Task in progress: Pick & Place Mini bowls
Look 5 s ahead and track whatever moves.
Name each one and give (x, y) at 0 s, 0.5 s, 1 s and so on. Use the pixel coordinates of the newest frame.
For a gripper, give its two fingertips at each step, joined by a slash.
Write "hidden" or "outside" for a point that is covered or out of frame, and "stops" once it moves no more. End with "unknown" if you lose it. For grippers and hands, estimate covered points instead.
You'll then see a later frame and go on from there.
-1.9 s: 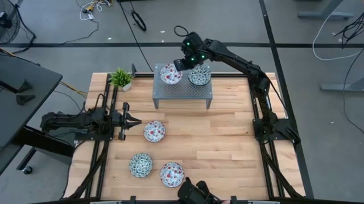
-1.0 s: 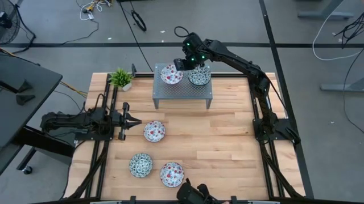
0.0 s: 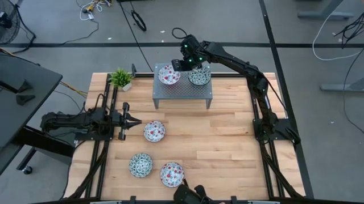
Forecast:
red floral mini bowl: (169, 75) (169, 74) (168, 74) (168, 74) (173, 66) (179, 58) (186, 52) (194, 46) (197, 28) (190, 29) (188, 29)
robot's left gripper: (142, 121)/(142, 123) (142, 121)/(142, 123) (142, 121)/(142, 123) (142, 121)/(142, 123) (142, 121)/(142, 123) (142, 121)/(142, 123) (142, 121)/(142, 123) (142, 121)/(142, 123) (137, 117)/(137, 119) (123, 96)/(124, 97) (127, 77)/(130, 82)
robot's right gripper: (177, 70)/(177, 70) (176, 72)/(176, 72) (176, 72)/(176, 72) (176, 69)/(176, 69) (179, 63)/(179, 63) (187, 53)/(187, 53) (202, 41)/(202, 41) (204, 37)/(204, 37) (208, 20)/(208, 20) (202, 22)/(202, 22) (201, 21)/(201, 21)

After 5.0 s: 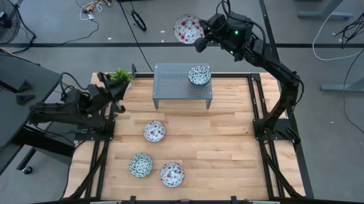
red floral mini bowl: (188, 29) (189, 25) (190, 20) (189, 19) (187, 20) (179, 25) (175, 28) stops
robot's left gripper: (127, 77)/(130, 82) (131, 52)/(142, 62) (132, 33)/(144, 44) (152, 29)/(161, 39) (159, 22)/(168, 31) (159, 23)/(168, 32) (160, 24)/(167, 30) (160, 24)/(166, 29) (160, 24)/(166, 29) (162, 26)/(163, 27) (162, 27)/(163, 27)
robot's right gripper: (201, 21)/(201, 21) (200, 18)/(200, 18) (202, 12)/(202, 12) (204, 11)/(204, 11) (198, 14)/(198, 14) (189, 19)/(189, 19) (187, 21)/(187, 21) (191, 18)/(191, 18) (188, 20)/(188, 20) stops

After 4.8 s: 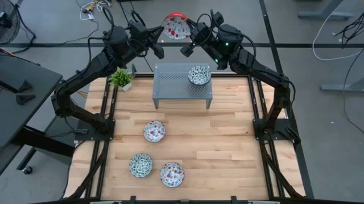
red floral mini bowl: (176, 26) (176, 26) (176, 26) (174, 25) (174, 26) (174, 27) (175, 28) (172, 35) (169, 45) (166, 50) (171, 62)
robot's left gripper: (162, 27)/(163, 27) (162, 27)/(162, 27) (161, 26)/(163, 27) (162, 25)/(163, 26) (162, 26)/(162, 26) (162, 26)/(163, 27) (162, 27)/(162, 27) (160, 32)/(160, 33) (158, 42)/(158, 42) (155, 48)/(155, 48) (163, 59)/(163, 59)
robot's right gripper: (188, 20)/(188, 20) (188, 20)/(188, 20) (188, 20)/(188, 20) (186, 20)/(186, 20) (185, 21)/(186, 20) (183, 23)/(188, 17) (182, 21)/(191, 12) (203, 5)/outside (212, 3)/outside (208, 11)/(219, 3) (208, 16)/(219, 8)

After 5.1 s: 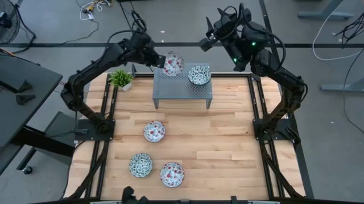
red floral mini bowl: (172, 64) (169, 69) (167, 73) (167, 76) stops
robot's left gripper: (163, 61)/(163, 61) (161, 67)/(162, 67) (158, 71)/(158, 71) (159, 76)/(159, 76) (158, 76)/(158, 76) (157, 75)/(160, 75) (156, 72)/(160, 72) (157, 62)/(162, 64) (162, 72)/(166, 76) (169, 81)/(172, 88) (178, 92)/(180, 99)
robot's right gripper: (208, 17)/(218, 9) (206, 22)/(216, 14) (206, 22)/(216, 14) (206, 22)/(216, 14) (206, 22)/(216, 14) (206, 22)/(216, 14) (206, 22)/(216, 14) (206, 22)/(216, 14) (210, 51)/(217, 42) (223, 62)/(228, 53) (220, 69)/(225, 61)

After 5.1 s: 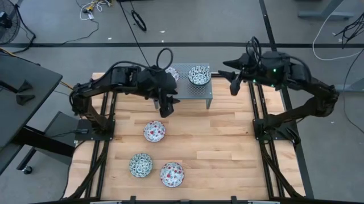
robot's left gripper: (178, 94)/(180, 102) (188, 98)/(190, 106) (188, 108)/(190, 115) (176, 116)/(178, 122) (147, 129)/(149, 135) (133, 142)/(136, 148) (130, 152)/(133, 158) (130, 157)/(135, 164) (129, 156)/(135, 162) stops
robot's right gripper: (219, 72)/(223, 64) (218, 79)/(222, 71) (218, 79)/(222, 71) (218, 79)/(221, 71) (218, 79)/(221, 71) (217, 79)/(221, 71) stops

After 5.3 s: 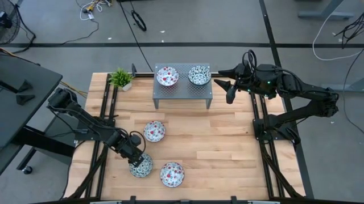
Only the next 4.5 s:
green patterned mini bowl: (140, 165) (140, 165) (140, 165) (140, 165) (140, 164) (141, 165) (145, 161) (151, 148) (159, 121) (168, 90)
robot's left gripper: (131, 157)/(136, 161) (135, 157)/(139, 161) (132, 157)/(137, 161) (131, 155)/(136, 159) (133, 157)/(135, 158) (134, 158)/(134, 159) (136, 157)/(136, 157) (142, 144)/(142, 144) (153, 116)/(153, 116) (159, 86)/(159, 86)

